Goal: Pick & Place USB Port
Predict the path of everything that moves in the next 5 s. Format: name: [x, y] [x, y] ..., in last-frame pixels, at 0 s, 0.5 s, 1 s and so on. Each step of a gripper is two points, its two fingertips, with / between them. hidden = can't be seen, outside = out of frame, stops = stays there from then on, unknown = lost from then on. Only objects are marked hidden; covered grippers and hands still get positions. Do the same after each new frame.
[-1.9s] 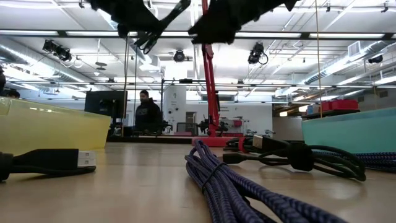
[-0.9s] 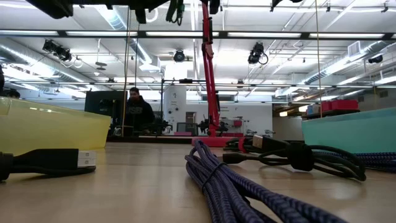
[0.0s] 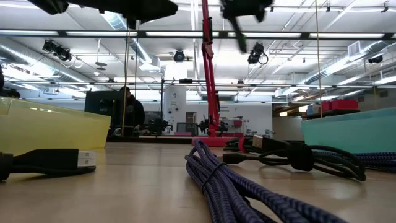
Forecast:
green cable bundle: [234, 22] [309, 33] [368, 72] [371, 75] [374, 89] hidden hidden hidden hidden hidden hidden
black cable with red strap: [246, 145] [246, 145] [246, 145] [246, 145] [246, 145] [246, 145] [246, 145] [246, 145] [246, 145] [244, 145] [227, 120]
robot's left gripper: [175, 10]/[177, 6] [168, 6]/[169, 2] stops
robot's right gripper: [225, 14]/[225, 15] [304, 34]/[304, 35] [361, 83]/[362, 83] [368, 87]/[369, 87] [373, 104]/[377, 105] [330, 81]/[338, 87] [267, 62]/[271, 72] [250, 104]/[256, 112] [248, 129]/[253, 134] [247, 142]/[253, 146] [246, 141]/[246, 141]

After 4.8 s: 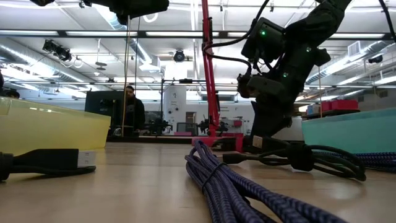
black cable with red strap: [240, 144] [208, 83] [205, 46] [202, 8] hidden hidden hidden hidden [97, 50] [35, 83] [26, 84]
robot's left gripper: [167, 7]/[169, 3] [168, 2]/outside outside outside outside outside outside outside [105, 47]/[106, 44] [47, 81]/[49, 79] [35, 88]/[41, 82]
robot's right gripper: [250, 148]/[251, 149] [215, 82]/[215, 83] [194, 14]/[194, 15] outside outside outside outside outside/[192, 8] [208, 27]/[210, 34] stops

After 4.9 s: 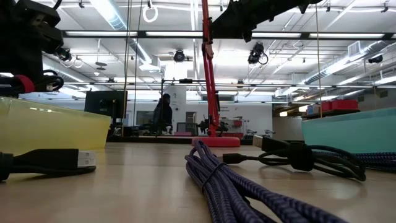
short black USB cable: [42, 164] [42, 164] [42, 164] [42, 164] [42, 164] [42, 164] [42, 164] [42, 164] [42, 164] [98, 164] [136, 164]
robot's left gripper: [35, 87]/[40, 82] [37, 89]/[43, 80] [8, 78]/outside outside outside outside outside outside outside outside [136, 37]/[135, 36]
robot's right gripper: [208, 28]/[211, 35] [208, 29]/[211, 35] [209, 29]/[211, 36] [208, 29]/[211, 35] [208, 28]/[211, 36] [209, 29]/[212, 37] [209, 30]/[212, 37] [210, 33]/[213, 40] [211, 34]/[213, 41] [212, 38]/[215, 44] [218, 49]/[220, 53]

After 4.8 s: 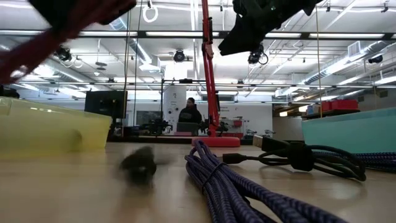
red cable bundle: [61, 35] [173, 24] [191, 18] [195, 23] [199, 29] [220, 49] [266, 63] [321, 67] [376, 71] hidden hidden
short black USB cable: [140, 164] [130, 164] stops
robot's left gripper: [71, 35]/[67, 33] [177, 22]/[177, 22] [199, 6]/[200, 5] [201, 16]/[201, 16] [205, 22]/[206, 22] [205, 24]/[208, 23] [181, 52]/[183, 53] [176, 57]/[178, 58] [169, 63]/[170, 64] stops
robot's right gripper: [218, 49]/[220, 54] [217, 43]/[218, 49] [204, 5]/[204, 12] [203, 2]/[203, 10] [202, 1]/[203, 8] [210, 31]/[210, 31] [272, 58]/[272, 58] [349, 62]/[350, 62] [387, 85]/[388, 85] [373, 106]/[381, 109] [299, 65]/[302, 78]

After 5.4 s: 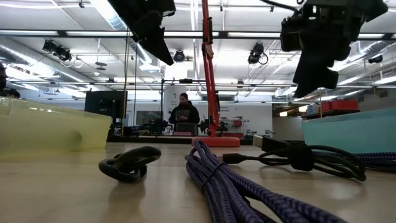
blue braided cable bundle: [353, 160] [353, 160] [353, 160] [353, 160] [353, 160] [353, 160] [337, 157] [293, 120] [311, 80] [359, 91] hidden
robot's right gripper: [294, 84]/[295, 98] [302, 119]/[304, 132] [306, 128]/[308, 140] [297, 100]/[296, 110] [315, 142]/[311, 148] [305, 156]/[302, 158] [297, 163]/[296, 163] [243, 108]/[243, 108] [279, 69]/[279, 69] [353, 94]/[353, 94] [354, 112]/[358, 112]

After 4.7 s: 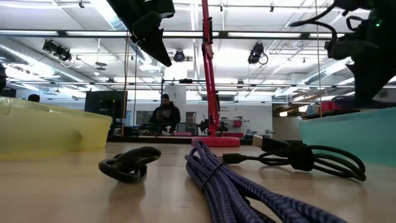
black cable with black strap: [297, 158] [297, 158] [297, 158] [297, 158] [297, 158] [296, 158] [293, 161] [272, 145] [240, 66] [233, 4] [233, 1]
robot's left gripper: [169, 65]/[170, 65] [169, 65]/[170, 65] [169, 65]/[170, 65] [170, 65]/[171, 65] [170, 65]/[171, 65] [170, 65]/[171, 64] [170, 65]/[171, 64] [170, 65]/[171, 64] [201, 30]/[202, 25] outside outside
robot's right gripper: [359, 106]/[359, 106] [343, 106]/[349, 108] [313, 71]/[315, 81] [319, 93]/[318, 108] [312, 131]/[312, 144] [309, 141]/[308, 155] [302, 159]/[302, 172] [289, 159]/[289, 159] [239, 70]/[239, 70] [237, 5]/[237, 5] outside

